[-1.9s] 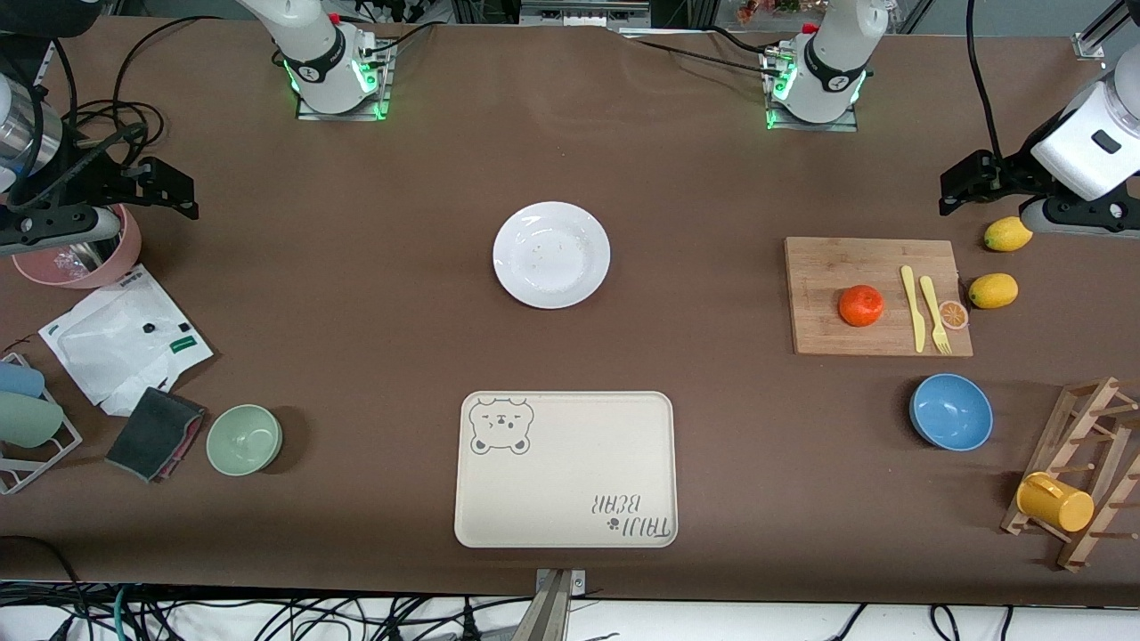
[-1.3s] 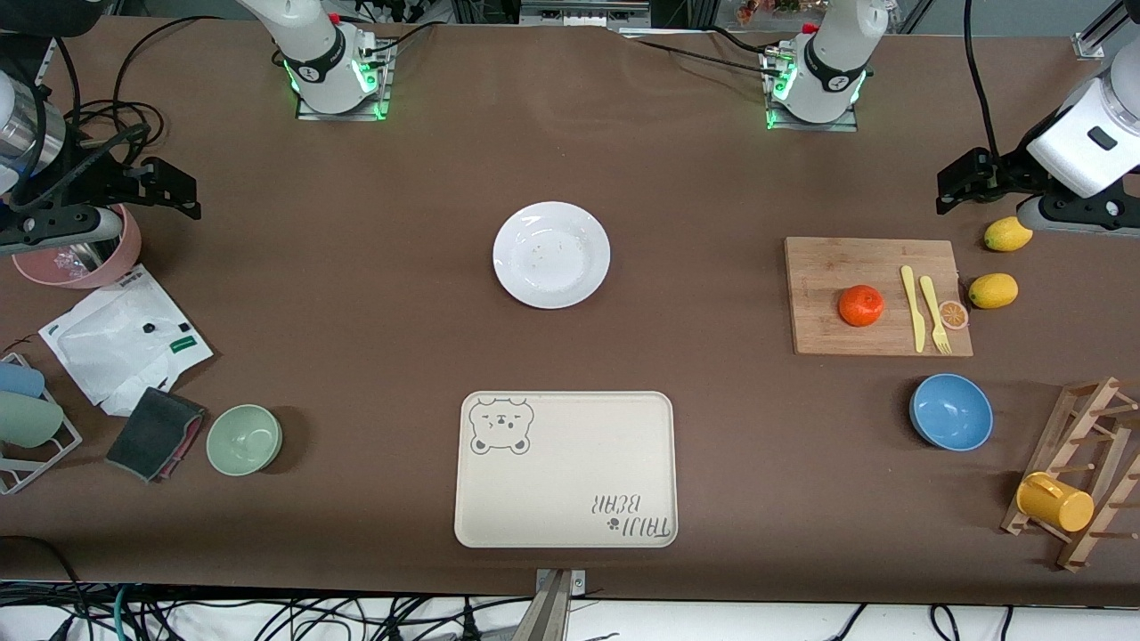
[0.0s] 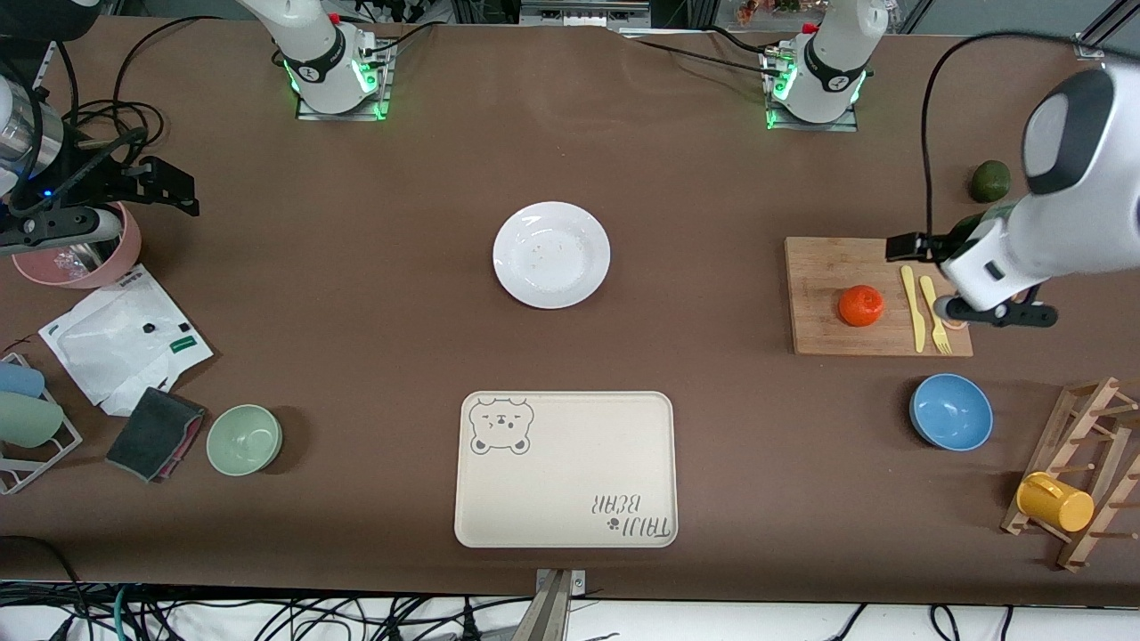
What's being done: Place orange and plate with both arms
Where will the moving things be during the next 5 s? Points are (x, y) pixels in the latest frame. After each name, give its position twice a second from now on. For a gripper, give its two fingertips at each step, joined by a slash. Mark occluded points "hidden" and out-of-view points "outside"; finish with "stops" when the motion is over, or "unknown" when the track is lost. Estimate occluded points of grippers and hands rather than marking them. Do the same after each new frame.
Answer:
orange: (860, 306) (860, 306) (860, 306) (860, 306) (854, 306) (847, 306) (805, 298) (669, 264) hidden hidden hidden
robot's left gripper: (891, 254)/(952, 259) (848, 275)/(900, 280) (838, 285)/(887, 290) (844, 303)/(892, 307) (836, 301)/(881, 305) (844, 305)/(882, 309) (789, 293)/(829, 299) (651, 262)/(692, 260) (558, 229)/(596, 222) (545, 246)/(580, 238) (540, 249)/(582, 238)
robot's right gripper: (124, 220)/(194, 210) (125, 221)/(194, 210) (127, 222)/(196, 211) (128, 222)/(197, 212) (129, 222)/(198, 212) (129, 222)/(198, 212) (129, 222)/(198, 212) (131, 223)/(199, 213) (130, 224)/(199, 213) (137, 226)/(205, 215) (153, 232)/(218, 220)

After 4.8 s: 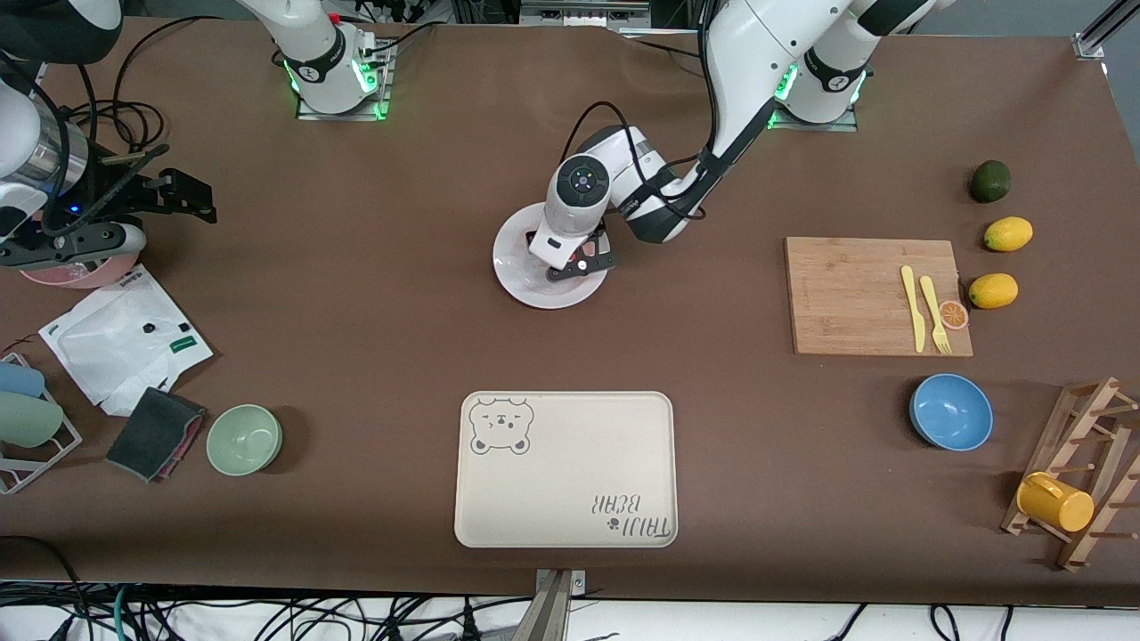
robot's left gripper: (543, 247)/(578, 238) (538, 259)/(582, 247) (610, 266)/(663, 257) (734, 276)/(792, 282) (833, 232)/(899, 249) (918, 230)/(991, 240) (939, 223)/(1010, 229) (933, 219)/(1004, 226) (943, 213)/(1016, 220) stops
robot's right gripper: (144, 229)/(211, 217) (201, 241)/(257, 227) (294, 266)/(336, 251) (379, 277)/(409, 260) (433, 282)/(456, 266) (469, 276)/(490, 256) (481, 273)/(498, 254) (490, 271)/(505, 253) (497, 269)/(511, 254) stops

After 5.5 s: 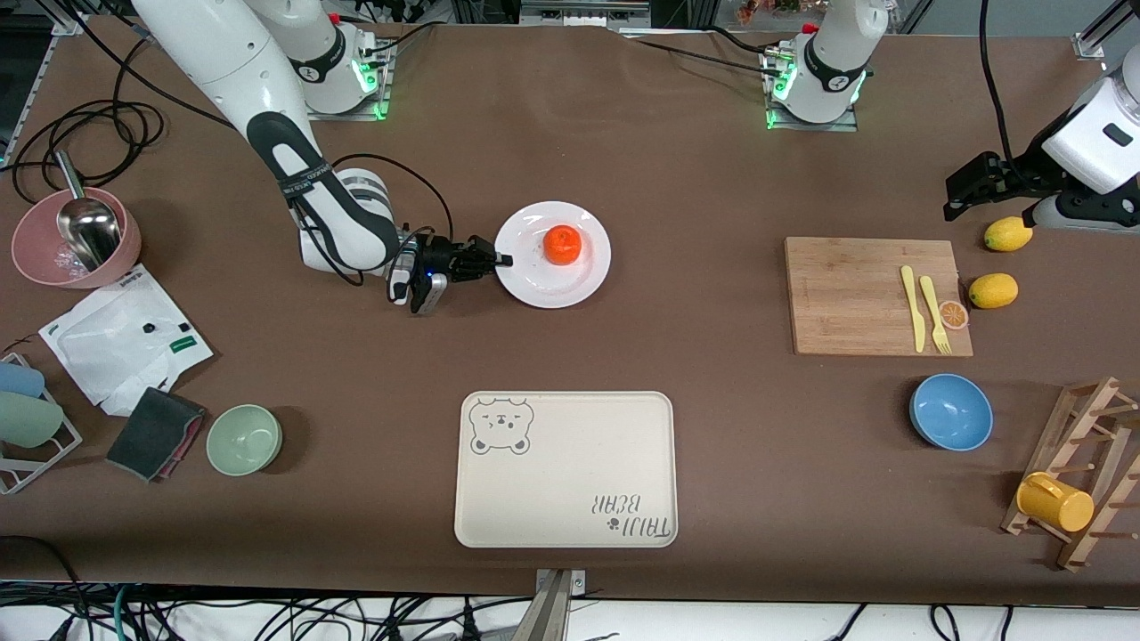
orange: (561, 246) (563, 244) (564, 254) (564, 271) (556, 326) (566, 386) (565, 428) stops
white plate: (552, 255) (554, 253) (553, 264) (551, 281) (542, 336) (552, 395) (549, 436) stops
robot's right gripper: (507, 266)/(512, 260) (510, 264)/(511, 262) (510, 264)/(510, 263) (507, 286)/(508, 285) (494, 340)/(495, 339) (503, 393)/(504, 393) (501, 431)/(502, 431) (497, 435)/(503, 435) (473, 434)/(497, 431) (430, 389)/(463, 377) (320, 283)/(369, 267)

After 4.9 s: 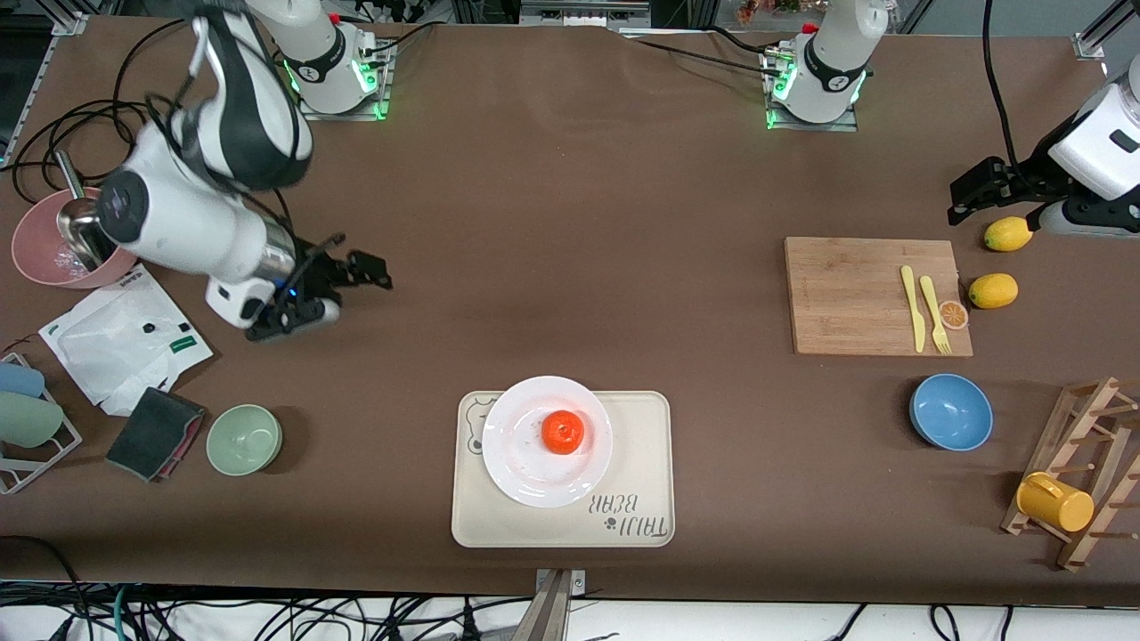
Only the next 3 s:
robot's right gripper: (338, 299)/(385, 283) (253, 241)/(312, 227) (170, 244)/(235, 237) (155, 228)/(219, 221) (150, 226)/(215, 220) (138, 222)/(206, 216) (135, 221)/(204, 214)

